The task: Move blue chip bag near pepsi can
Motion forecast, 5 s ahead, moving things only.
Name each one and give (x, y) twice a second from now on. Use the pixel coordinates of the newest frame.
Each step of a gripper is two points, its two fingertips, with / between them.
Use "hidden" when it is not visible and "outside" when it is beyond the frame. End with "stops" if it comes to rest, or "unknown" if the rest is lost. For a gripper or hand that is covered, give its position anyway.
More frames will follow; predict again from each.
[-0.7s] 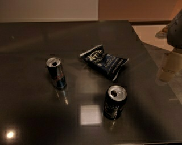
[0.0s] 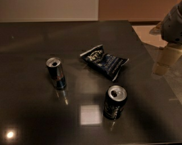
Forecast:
blue chip bag: (104, 62) (104, 62) (104, 62) (104, 62) (104, 62) (104, 62) (105, 62) (106, 63) (109, 66) (112, 71) (114, 78)
robot gripper: (150, 33)/(155, 77) (140, 36)/(146, 75) (130, 39)/(136, 72) (122, 43)/(129, 71) (119, 46)/(125, 70) (116, 49)/(120, 70) (116, 53)/(119, 67) (117, 58)/(120, 63) (121, 60)/(123, 62) (125, 63)/(128, 65) (128, 70)/(131, 72)

